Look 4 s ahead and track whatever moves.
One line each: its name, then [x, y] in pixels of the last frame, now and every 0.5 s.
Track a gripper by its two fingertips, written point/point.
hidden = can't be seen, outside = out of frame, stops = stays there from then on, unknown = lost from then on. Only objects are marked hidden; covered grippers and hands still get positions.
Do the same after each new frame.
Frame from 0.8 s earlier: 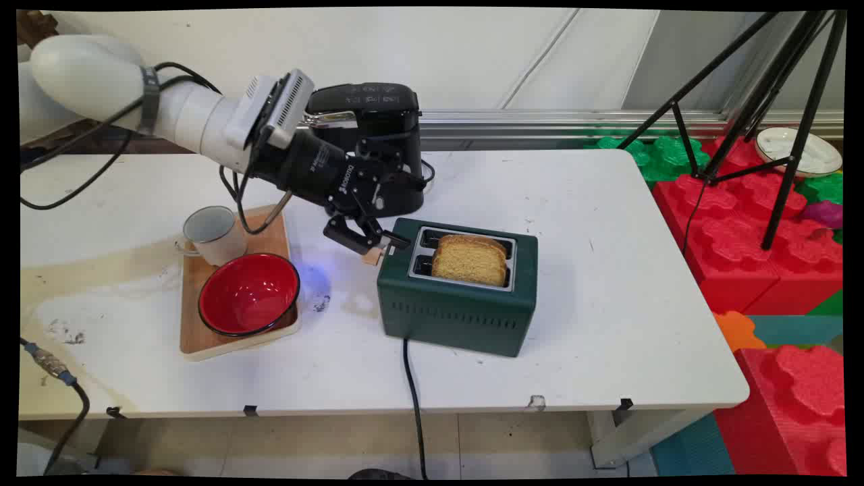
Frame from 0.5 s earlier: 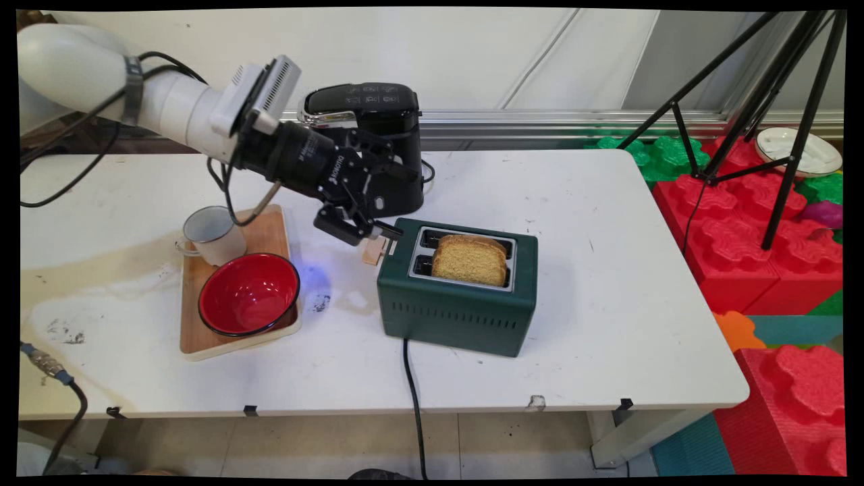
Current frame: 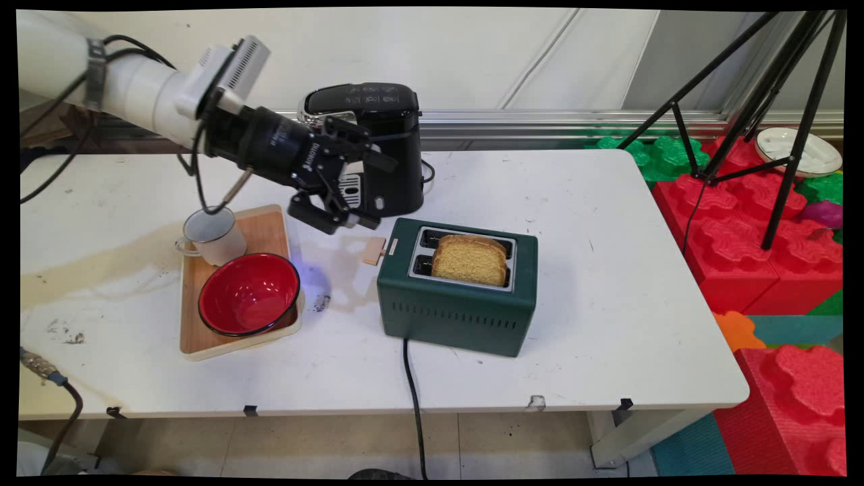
slice of bread: [470, 261] [470, 261] [470, 261] [470, 261] [470, 261] [470, 262] [469, 267] [467, 276] [466, 281]
beige toaster lever: [374, 251] [374, 251] [374, 251] [374, 251] [374, 251] [374, 252] [374, 257] [374, 267] [375, 274]
black robot gripper: [377, 224]/[394, 166] [346, 228]/[365, 171] [349, 231]/[363, 192] [355, 235]/[363, 214] [361, 239]/[366, 231] [369, 246]/[373, 238] [373, 252]/[377, 246] [374, 262]/[378, 255] [373, 269]/[377, 262]

